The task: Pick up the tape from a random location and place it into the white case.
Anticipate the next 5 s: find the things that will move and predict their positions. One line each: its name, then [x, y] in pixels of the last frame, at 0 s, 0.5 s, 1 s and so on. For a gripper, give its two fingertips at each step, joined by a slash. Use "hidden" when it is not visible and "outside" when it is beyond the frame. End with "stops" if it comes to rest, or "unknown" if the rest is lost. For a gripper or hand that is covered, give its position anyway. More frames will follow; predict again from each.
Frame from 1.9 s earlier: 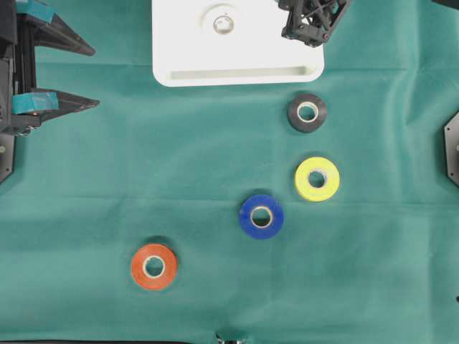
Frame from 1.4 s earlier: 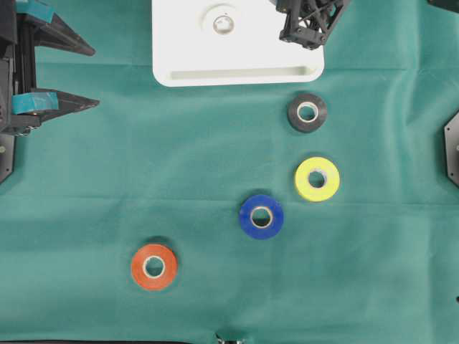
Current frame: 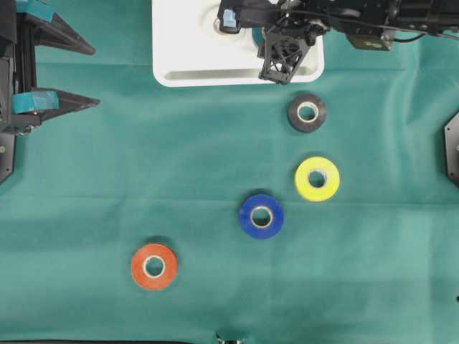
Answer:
robot's left gripper: [95, 49]/[99, 105] [95, 48]/[99, 105] [95, 48]/[99, 105] [94, 45]/[99, 101] [93, 42]/[99, 98] [93, 42]/[99, 98] [92, 39]/[99, 95] [92, 39]/[99, 95] [91, 39]/[99, 94] [96, 64]/[97, 121] [98, 127]/[82, 186]
robot's right gripper: [263, 55]/[268, 41] [264, 55]/[270, 42] [257, 58]/[273, 19] [266, 35]/outside [285, 11]/outside [268, 61]/[284, 7] [263, 132]/[270, 74] stops

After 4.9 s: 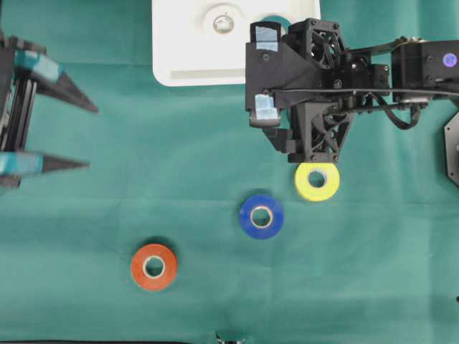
robot's left gripper: [99, 110]/[88, 168] [92, 170]/[64, 230] [95, 173]/[67, 233] [137, 190]/[110, 249] [133, 189]/[106, 247] [136, 190]/[105, 243] [147, 200]/[116, 253] [157, 204]/[127, 257] [164, 207]/[136, 256] [172, 212]/[147, 256] [176, 218]/[152, 260]

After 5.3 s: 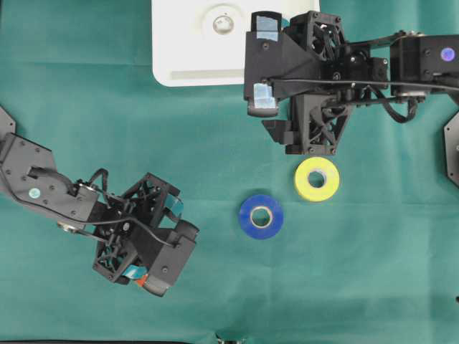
orange tape roll: [153, 267] [153, 267] [153, 267] [153, 264] [152, 259] [149, 261] [142, 273] [128, 279] [119, 278] [120, 271] [134, 237]
robot's left gripper: [178, 219]/[154, 261] [178, 223]/[155, 263] [178, 225]/[156, 263] [176, 225]/[156, 261] [168, 238]/[162, 247] [167, 241]/[159, 252] [159, 252]/[150, 266] [148, 252]/[138, 268] [138, 249]/[127, 265] [138, 249]/[127, 265] [148, 220]/[139, 236]

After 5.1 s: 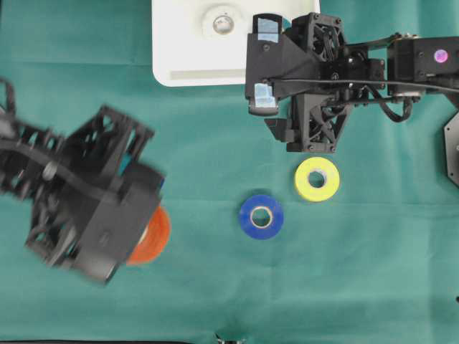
orange tape roll: [136, 231] [155, 105] [151, 42] [169, 35] [195, 31] [195, 34] [190, 40] [186, 45] [189, 51] stops
robot's left gripper: [154, 201]/[146, 217] [168, 65]/[167, 81] [151, 4]/[152, 20] [174, 8]/[174, 23] outside/[204, 13] [203, 8]/[203, 22] [194, 19]/[195, 31] [189, 25]/[189, 36] [191, 11]/[192, 48] [188, 8]/[190, 53] [189, 6]/[188, 57]

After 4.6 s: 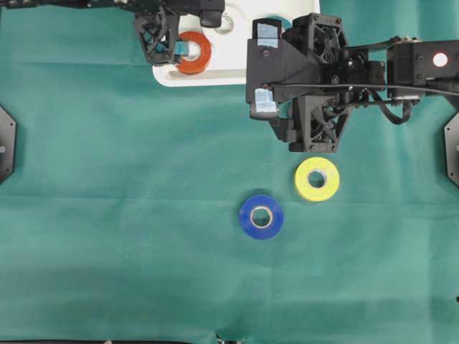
robot's left gripper: [186, 7]/[189, 53] [190, 7]/[188, 59] outside/[186, 42] [176, 19]/[174, 78] [166, 91]/[160, 150] [162, 105]/[155, 164] [157, 103]/[150, 163] [153, 99]/[146, 159] [153, 96]/[147, 156] stops
robot's right gripper: [267, 122]/[275, 65] [267, 122]/[275, 65] [267, 122]/[275, 65] [267, 122]/[275, 65] [267, 122]/[275, 65] [266, 122]/[274, 65] [279, 123]/[287, 66] [310, 121]/[318, 63] [323, 118]/[331, 58] stops

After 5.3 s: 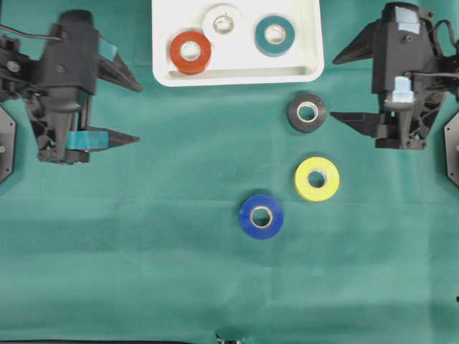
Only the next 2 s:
robot's left gripper: [141, 84]/[137, 144] [132, 79]/[129, 140] stops
robot's right gripper: [333, 118]/[340, 59] [342, 117]/[349, 58] stops

